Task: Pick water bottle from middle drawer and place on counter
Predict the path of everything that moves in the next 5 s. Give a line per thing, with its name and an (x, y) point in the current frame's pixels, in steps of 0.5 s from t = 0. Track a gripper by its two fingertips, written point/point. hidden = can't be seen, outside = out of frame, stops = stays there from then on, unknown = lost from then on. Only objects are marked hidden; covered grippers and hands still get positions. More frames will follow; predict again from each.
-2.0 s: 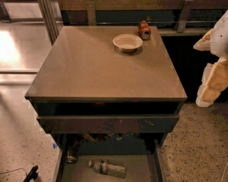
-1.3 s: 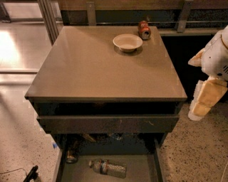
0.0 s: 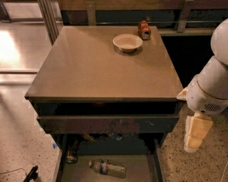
robot gripper: (177, 97)/(190, 150) (174, 102)/(187, 155) (171, 106)/(185, 160) (167, 112)/(182, 166) (161, 112)/(174, 164) (158, 111)/(169, 160) (157, 110)/(167, 158) (153, 117)/(164, 165) (149, 123)/(159, 170) (144, 130)/(155, 176) (137, 139)/(149, 181)

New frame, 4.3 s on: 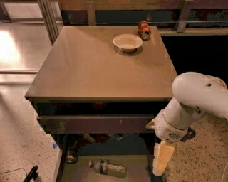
robot gripper: (146, 127)/(157, 173) (139, 136)/(151, 180) (135, 138)/(147, 180) (133, 136)/(142, 178) (130, 135)/(139, 175) (128, 136)/(137, 175) (126, 140)/(136, 178) (125, 145)/(137, 181) (129, 149)/(142, 181) (132, 151)/(144, 181) (134, 148)/(139, 181)

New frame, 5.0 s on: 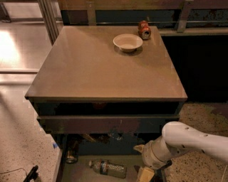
robot gripper: (134, 148)/(139, 181) (134, 147)/(139, 181) (131, 148)/(134, 181) (127, 149)/(129, 181) (119, 148)/(119, 181) (116, 148)/(113, 181) (114, 148)/(110, 181) (114, 149)/(108, 181) (112, 151)/(106, 181) (111, 152)/(104, 181) (111, 152)/(101, 181)

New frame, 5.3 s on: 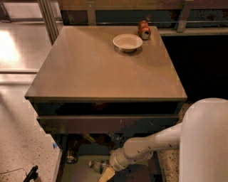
clear plastic water bottle: (108, 168) (107, 168) (107, 169) (106, 169) (106, 170) (110, 167) (113, 162) (118, 159) (123, 159) (132, 154) (137, 149)
robot gripper: (110, 153)/(100, 181) (108, 156)/(100, 178) (107, 160)/(100, 173) (106, 160)/(100, 173) (106, 160)/(100, 173) (109, 158)/(102, 171) (113, 155)/(106, 166) (118, 150)/(111, 162) (123, 149)/(115, 161) (133, 145)/(125, 158) (139, 140)/(131, 154)

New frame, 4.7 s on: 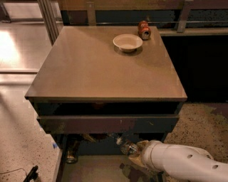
clear plastic water bottle: (135, 151) (138, 148) (141, 143) (146, 139) (149, 134) (153, 128) (157, 120) (161, 114) (165, 105) (169, 97) (170, 93)
robot gripper: (137, 143)/(129, 157) (140, 139)/(132, 152) (145, 135)/(135, 148) (150, 131)/(139, 144) (153, 126)/(143, 140) (157, 120)/(145, 134) (162, 113)/(150, 127) (166, 108)/(153, 121) (172, 99)/(157, 113) (177, 90)/(161, 105) (177, 87)/(160, 101)

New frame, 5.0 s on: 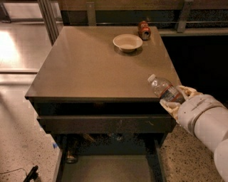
clear plastic water bottle: (170, 93) (165, 84) (159, 75) (146, 65) (134, 59) (130, 56) (123, 56) (117, 59) (112, 67) (108, 70) (105, 73)
robot gripper: (177, 87)/(160, 101) (171, 78)/(156, 92) (166, 68)/(151, 84) (152, 58)/(139, 74) (140, 52)/(128, 68) (136, 50)/(124, 65) (130, 49)/(119, 65) (123, 52)/(113, 67) (118, 59)/(108, 74) (113, 63)/(105, 78) (110, 66)/(102, 81)

